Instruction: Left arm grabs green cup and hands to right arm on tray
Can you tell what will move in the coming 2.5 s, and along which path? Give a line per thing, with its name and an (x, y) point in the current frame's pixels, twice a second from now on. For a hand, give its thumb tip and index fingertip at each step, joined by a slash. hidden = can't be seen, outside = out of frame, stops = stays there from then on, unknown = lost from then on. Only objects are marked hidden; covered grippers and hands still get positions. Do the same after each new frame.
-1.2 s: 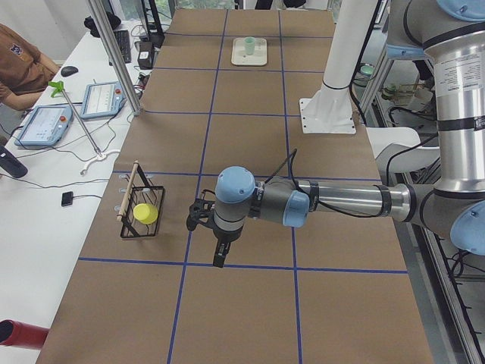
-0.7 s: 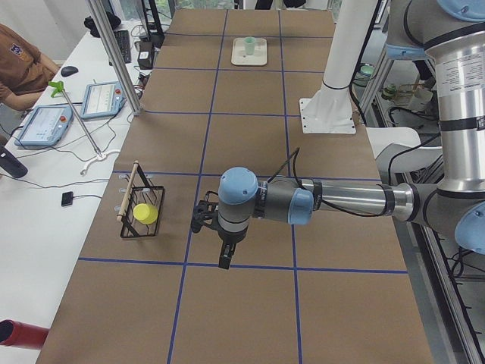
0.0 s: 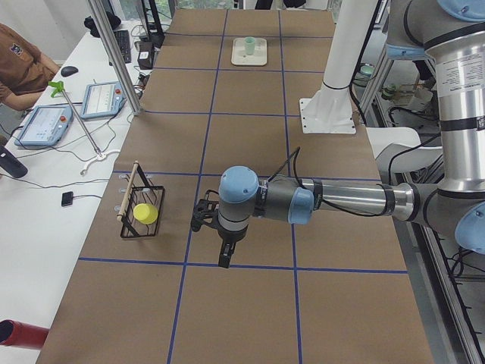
human hand: outside outside outside outside (47, 64)/(53, 75) (52, 75)/(56, 89)

